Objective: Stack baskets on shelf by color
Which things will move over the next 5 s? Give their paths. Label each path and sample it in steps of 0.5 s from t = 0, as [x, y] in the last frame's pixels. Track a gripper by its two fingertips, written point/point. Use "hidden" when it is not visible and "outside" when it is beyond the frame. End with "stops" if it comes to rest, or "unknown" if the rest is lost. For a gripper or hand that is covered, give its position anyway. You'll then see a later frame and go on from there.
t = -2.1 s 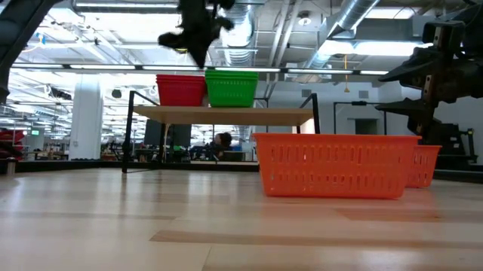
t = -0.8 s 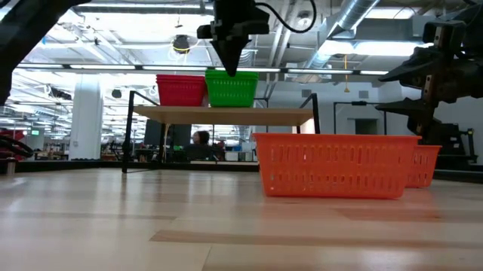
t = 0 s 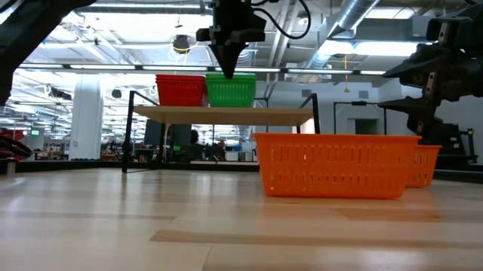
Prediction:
orange plastic basket: hidden hidden hidden hidden hidden hidden hidden hidden hidden [309, 33] [289, 58]
orange plastic basket: [397, 166] [397, 166] [397, 166] [397, 166] [397, 166] [397, 166] [397, 166] [402, 166] [407, 166] [412, 166] [412, 166]
robot's left gripper: [228, 79]/[228, 79] [227, 82]/[227, 82] [248, 44]/[250, 42] [262, 82]/[288, 73] [262, 138]/[288, 131] [256, 155]/[282, 148] [268, 159]/[273, 157] [287, 137]/[287, 137] [281, 89]/[281, 89] [284, 35]/[284, 35] [268, 53]/[268, 53]

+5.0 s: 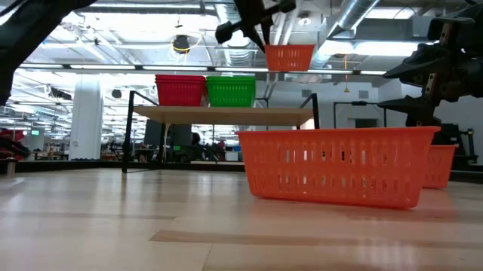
orange plastic basket: [289, 58] [287, 87] [286, 90] [287, 93] [286, 94] stops
robot's left gripper: [268, 53]/[268, 53] [267, 78]/[267, 78] [267, 81]/[267, 81] [265, 88]/[268, 87] [262, 89]/[270, 87] [252, 75]/[270, 69] [279, 14]/outside outside outside outside [221, 2]/outside
robot's right gripper: [385, 78]/[381, 106] [385, 78]/[381, 106] [385, 78]/[381, 106] [385, 78]/[381, 106] [385, 78]/[381, 106] [385, 78]/[381, 106] [400, 43]/[393, 73] [442, 116]/[445, 119] [413, 144]/[415, 145] [364, 124]/[366, 129] [446, 125]/[448, 125]

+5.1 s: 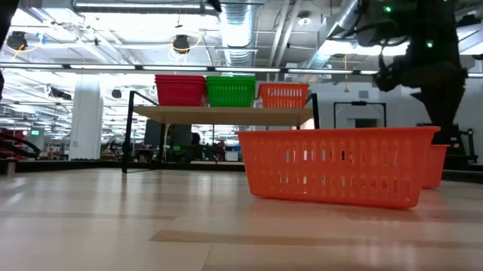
orange plastic basket: [402, 166] [385, 166] hidden hidden [288, 163] [288, 163] [265, 163] [229, 161] [204, 161] [179, 160] [183, 160]
robot's left gripper: [222, 10]/outside [190, 74]/[211, 59] [201, 94]/[219, 74] [216, 92]/[232, 71] [217, 94]/[232, 74] [217, 99]/[232, 83] [216, 102]/[230, 87] [208, 112]/[224, 97] [172, 134]/[188, 122] [152, 150]/[168, 144] [156, 161]/[162, 159]
robot's right gripper: [444, 132]/[446, 131] [436, 160]/[439, 159] [378, 146]/[378, 148] [390, 135]/[394, 133] [344, 145]/[346, 146] [326, 117]/[327, 119] [326, 145]/[328, 146] [268, 121]/[269, 124] [290, 75]/[291, 79] [294, 80]/[294, 84] [297, 82]/[298, 86]

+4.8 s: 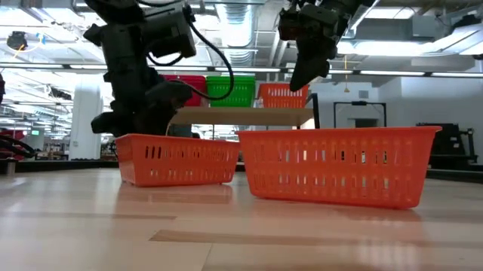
orange plastic basket: [179, 160] [192, 152] [216, 112] [236, 82] [256, 51] [271, 42] [278, 64] [282, 66] [284, 71] [285, 77] [285, 81]
robot's left gripper: [145, 169]/[157, 166] [164, 155]/[165, 154] [186, 122]/[186, 122] [247, 22]/[247, 21] [238, 24]/[238, 24] [248, 43]/[248, 43] [260, 62]/[260, 62] [262, 63]/[262, 63] [263, 67]/[263, 67] [266, 75]/[267, 75] [264, 76]/[267, 75]
robot's right gripper: [296, 82]/[297, 86] [298, 83]/[299, 87] [320, 67]/[321, 73] [343, 33]/[345, 38] [344, 36]/[346, 41] stops

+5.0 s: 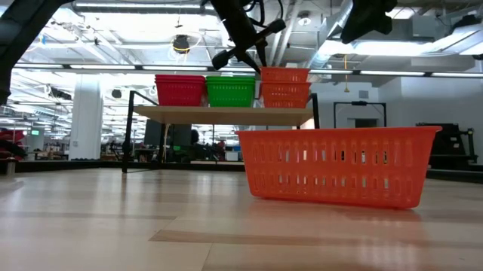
orange plastic basket: [285, 81] [285, 81] [286, 79] [284, 93] [284, 93] [284, 93] [284, 93] [284, 93] [284, 93] hidden hidden
orange plastic basket: [339, 166] [339, 166] [339, 166] [339, 166] [339, 166] [339, 166] [339, 166] [339, 166] [339, 166] [339, 166] [325, 131]
robot's left gripper: [264, 76]/[267, 75] [265, 76]/[268, 75] [266, 76]/[268, 74] [257, 78]/[263, 75] [255, 60]/[270, 49] outside [301, 53]/[314, 30] [315, 140]/[320, 130] [318, 140]/[320, 133] [308, 158]/[309, 157] [299, 165]/[299, 165]
robot's right gripper: [344, 38]/[346, 43] [344, 38]/[346, 43] [344, 38]/[346, 43] [344, 38]/[346, 43] [345, 39]/[347, 43] [354, 44]/[355, 49] [358, 46]/[359, 50] [364, 50]/[365, 54] stops

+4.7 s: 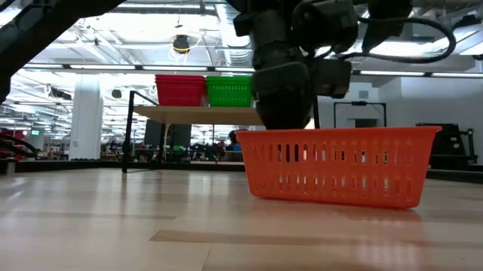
orange plastic basket: [339, 166] [316, 108] [293, 49] [288, 51] [284, 53] [282, 56] [283, 60] [284, 62] [285, 71] [287, 90] [287, 90]
robot's left gripper: [303, 170]/[303, 170] [299, 144]/[299, 144] [252, 71]/[252, 71] [279, 16]/[279, 16] [262, 43]/[262, 43] [264, 70]/[264, 70] [264, 72]/[264, 72] [265, 72]/[265, 72] [264, 73]/[268, 72] [264, 71]/[273, 67] [272, 33]/[280, 26]
robot's right gripper: [364, 50]/[365, 53] [364, 49]/[365, 53] [371, 38]/[371, 42] [371, 33]/[372, 38] [369, 34]/[371, 38] [369, 34]/[371, 39] [370, 34]/[371, 39] [370, 34]/[371, 39] [370, 34]/[371, 39] [370, 34]/[371, 39] [366, 31]/[367, 36]

